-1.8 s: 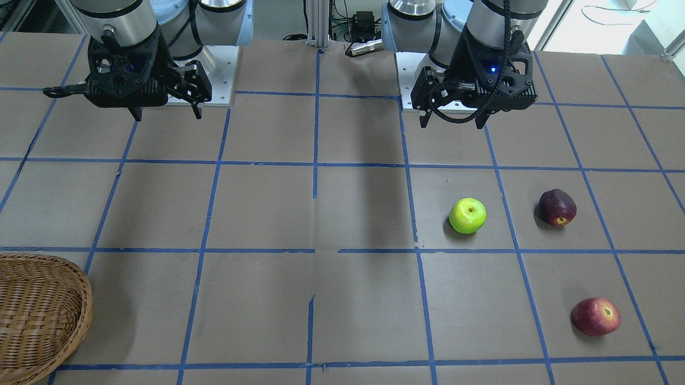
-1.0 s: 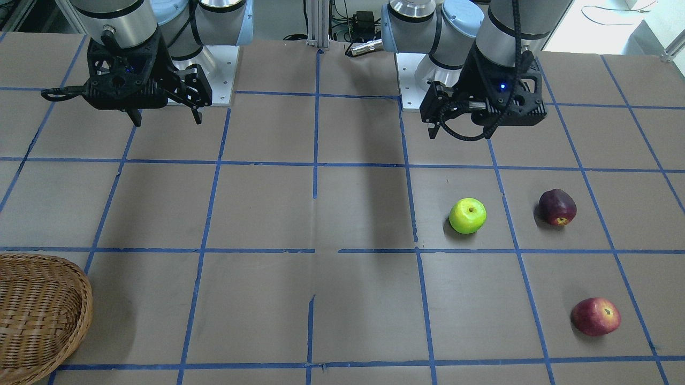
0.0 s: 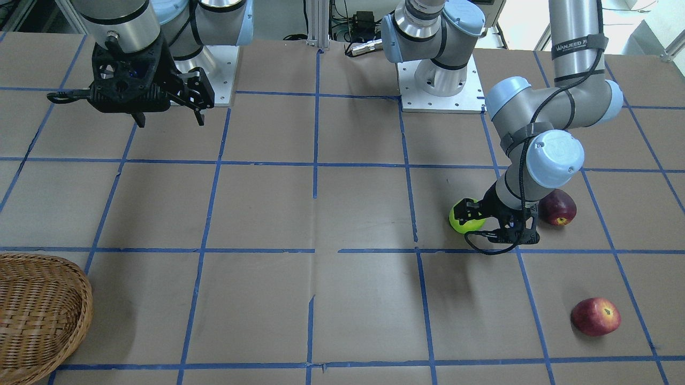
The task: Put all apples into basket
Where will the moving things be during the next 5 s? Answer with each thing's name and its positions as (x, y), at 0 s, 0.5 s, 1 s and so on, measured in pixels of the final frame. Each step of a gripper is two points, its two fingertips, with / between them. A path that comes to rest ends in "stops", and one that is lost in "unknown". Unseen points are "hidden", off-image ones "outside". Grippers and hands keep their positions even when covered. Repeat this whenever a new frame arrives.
green apple: (468, 215) (468, 215) (464, 216) (460, 218) (405, 228) (348, 238) (330, 243) (315, 246) stops
robot's left gripper: (498, 223)/(461, 221) (487, 221)/(453, 221) (482, 218)/(448, 220) (476, 216)/(447, 218) (434, 230)/(406, 242) (341, 239)/(314, 256) (338, 241)/(307, 261) (413, 227)/(374, 241) (538, 209)/(494, 209) (603, 211)/(563, 205) (580, 206)/(546, 200)
robot's right gripper: (198, 122)/(143, 123) (200, 123)/(145, 124) (199, 123)/(144, 124) (199, 123)/(144, 124) (196, 125)/(140, 126) (182, 128)/(126, 126) (170, 131)/(114, 128) (196, 158)/(146, 156) (274, 196)/(229, 193) (318, 220)/(277, 217) (326, 236)/(288, 233)

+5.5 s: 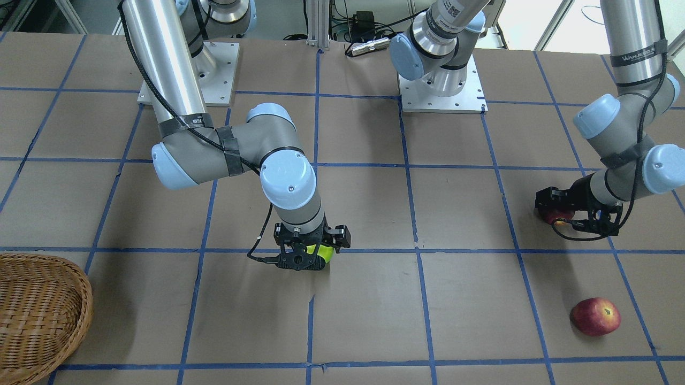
dark purple apple: (557, 207) (542, 215) (465, 223) (377, 230) (317, 236) (316, 237) (315, 238) (315, 240) (315, 240) (315, 240) hidden
red apple: (595, 317) (595, 317) (595, 317) (595, 317) (595, 317) (595, 317) (595, 317) (595, 317) (595, 317) (595, 317) (566, 297)
robot's left gripper: (566, 209)/(534, 204) (550, 214)/(524, 213) (482, 219)/(455, 226) (366, 223)/(341, 236) (322, 228)/(296, 241) (352, 239)/(317, 255) (489, 267)/(449, 276) (604, 295)/(560, 290) (626, 306)/(584, 299) (612, 318)/(573, 310) (604, 318)/(571, 312)
robot's right gripper: (333, 248)/(295, 246) (319, 255)/(285, 253) (241, 280)/(201, 271) (57, 288)/(8, 280) outside outside outside (74, 280)/(15, 287) (245, 247)/(198, 262) (319, 212)/(279, 225) (329, 219)/(292, 233)

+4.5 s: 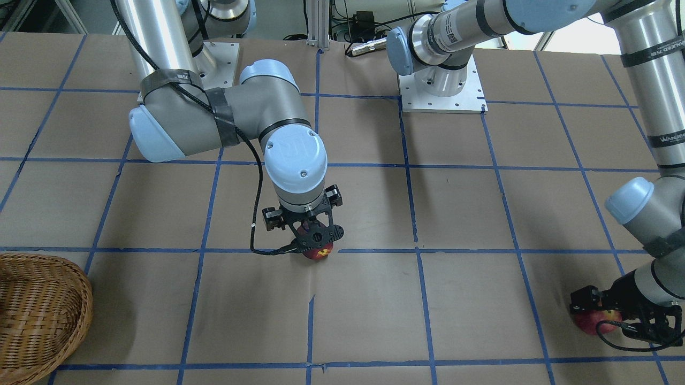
dark purple apple: (315, 240) hidden hidden hidden hidden (44, 280) (29, 289) (14, 297) (9, 301) stops
red apple: (595, 317) (563, 295) (530, 274) (488, 253) (395, 237) (338, 228) (324, 227) (310, 226) stops
robot's left gripper: (611, 319)/(572, 310) (602, 318)/(571, 312) (560, 286)/(530, 284) (502, 253)/(474, 255) (411, 239)/(382, 248) (337, 218)/(308, 229) (336, 227)/(300, 240) (382, 210)/(342, 224) (441, 156)/(393, 158) (463, 130)/(415, 130) (475, 134)/(427, 135)
robot's right gripper: (321, 211)/(281, 224) (329, 221)/(293, 234) (329, 230)/(295, 242) (308, 246)/(276, 257) (162, 263)/(120, 264) (44, 276)/outside (21, 291)/outside (18, 299)/outside (8, 301)/outside (100, 260)/(45, 261) (244, 239)/(198, 241)

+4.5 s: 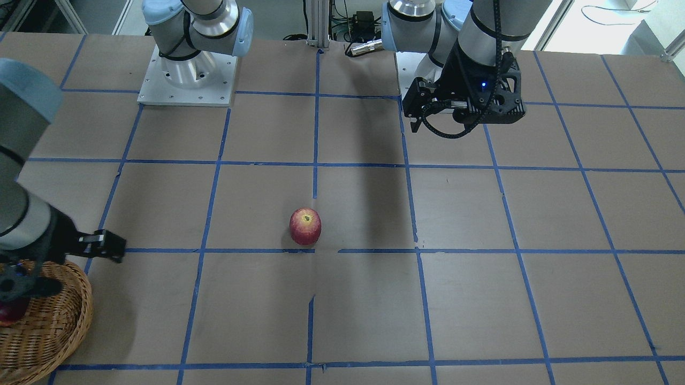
red apple: (305, 226) (305, 226) (305, 226) (305, 226) (304, 226) (276, 230) (245, 235) (144, 259) (48, 283) (45, 296) (41, 309)
robot's left gripper: (463, 129)/(415, 129) (478, 135)/(430, 136) (488, 139)/(440, 141) stops
robot's right gripper: (114, 257)/(61, 259) (253, 238)/(207, 239) (304, 233)/(264, 233) (317, 224)/(278, 224) (324, 222)/(286, 223) (322, 227)/(292, 228) (260, 236)/(226, 231) (136, 259)/(97, 252) (68, 282)/(25, 278) (50, 297)/(8, 293) (50, 306)/(8, 302)

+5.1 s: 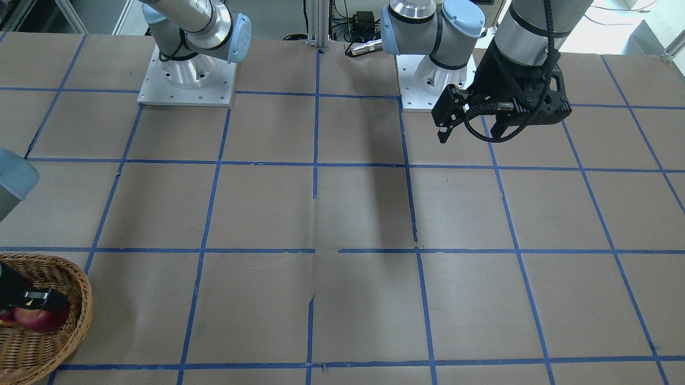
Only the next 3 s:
robot's right gripper: (50, 308)/(6, 304) (54, 289)/(2, 285) (119, 206)/(63, 203) (185, 129)/(130, 127) (186, 114)/(130, 112) (179, 113)/(123, 109) (181, 111)/(125, 107)

